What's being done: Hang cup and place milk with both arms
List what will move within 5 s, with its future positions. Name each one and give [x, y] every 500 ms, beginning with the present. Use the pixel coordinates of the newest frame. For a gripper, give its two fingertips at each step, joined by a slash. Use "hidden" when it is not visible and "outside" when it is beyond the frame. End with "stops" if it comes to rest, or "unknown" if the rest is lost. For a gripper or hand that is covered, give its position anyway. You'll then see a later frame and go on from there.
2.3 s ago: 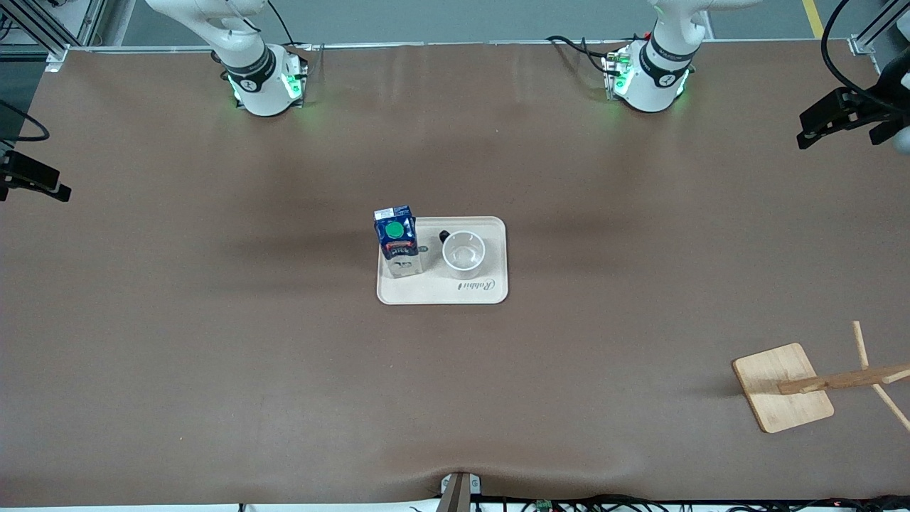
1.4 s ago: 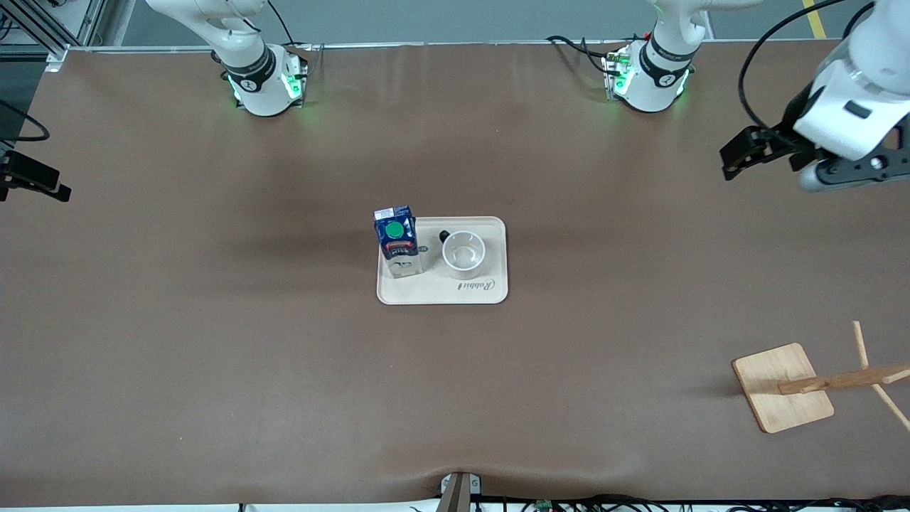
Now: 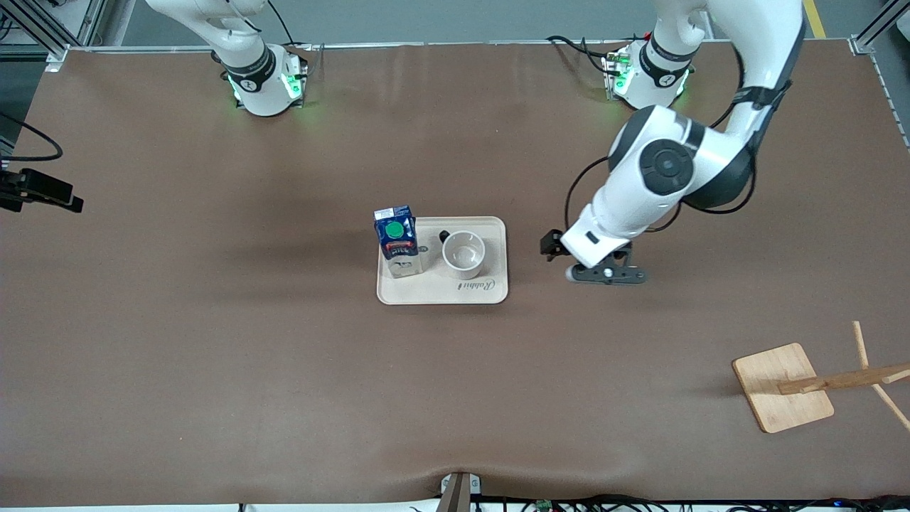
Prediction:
white smiley cup: [464, 252] hidden hidden hidden hidden hidden hidden [543, 299] [663, 333] [776, 357] [826, 378]
robot's left gripper: [549, 257]/[592, 259] [506, 267]/[547, 275] [482, 266]/[519, 282] [461, 256]/[488, 277] [465, 259]/[482, 274] [471, 272]/[473, 274] [491, 274]/[494, 276] [553, 300]/[557, 300] [692, 329]/[695, 328] [790, 337]/[791, 334] [828, 349]/[826, 346]
robot's right gripper: [24, 206]/[79, 207] [33, 210]/[88, 210] [47, 209]/[100, 209] [86, 212]/[140, 210] [88, 212]/[142, 210] [89, 212]/[143, 210] [138, 214]/[185, 212] [284, 236]/[332, 233] [358, 248]/[403, 240] [382, 238]/[423, 226] [369, 239]/[411, 228]

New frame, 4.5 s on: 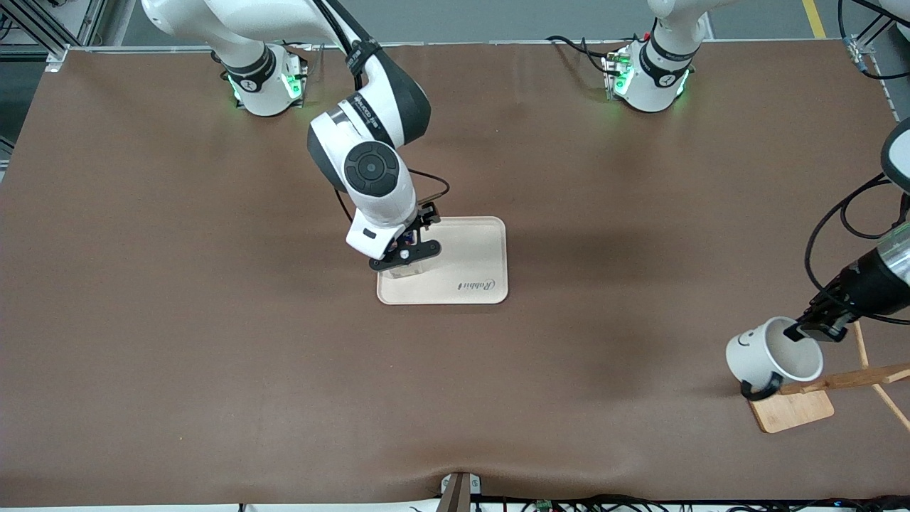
blue and white milk carton: [398, 242] [401, 246] [401, 246] [401, 246] [400, 246] [368, 239] [254, 254] [164, 266] [184, 265] [176, 265] [174, 260]
white smiley cup: [773, 356] [826, 378] [832, 371] [850, 350] [855, 348] [860, 348] [864, 374] [865, 392] [856, 380] [857, 383] [855, 375]
robot's left gripper: [789, 336]/[790, 333] [826, 349]/[824, 346] [827, 341]/[825, 337] [848, 321]/[846, 317] [854, 319]/[851, 316] [860, 318]/[858, 314] [869, 316]/[865, 311] [891, 333]/[863, 293] [858, 328]/[838, 279] [774, 301]/[784, 257] [706, 270]/[739, 237]
robot's right gripper: [383, 238]/[424, 226] [369, 239]/[411, 228] [370, 236]/[412, 225] [370, 234]/[411, 222] [372, 237]/[406, 227] [335, 222]/[373, 217] [193, 242]/[231, 246] [112, 254]/[145, 258] [147, 256]/[178, 258] [137, 257]/[168, 259] [124, 259]/[167, 263]

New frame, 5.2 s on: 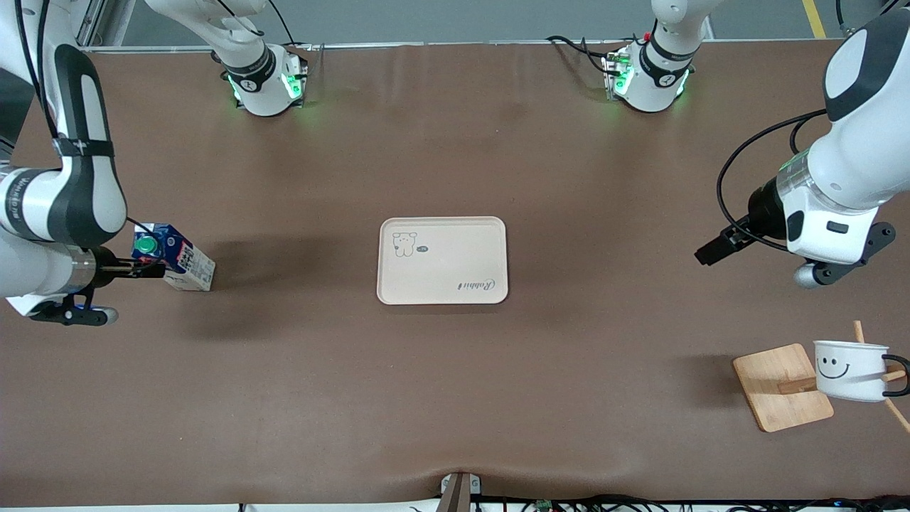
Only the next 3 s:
robot's left gripper: [701, 258]/[741, 231] [726, 232]/[779, 217] [755, 207]/[817, 193] [770, 186]/[831, 174] [771, 166]/[831, 160] stops
robot's right gripper: [117, 265]/[161, 269] [101, 288]/[145, 293] [42, 270]/[94, 274] [10, 168]/[61, 174] outside/[45, 164] outside/[48, 176] outside/[44, 175]

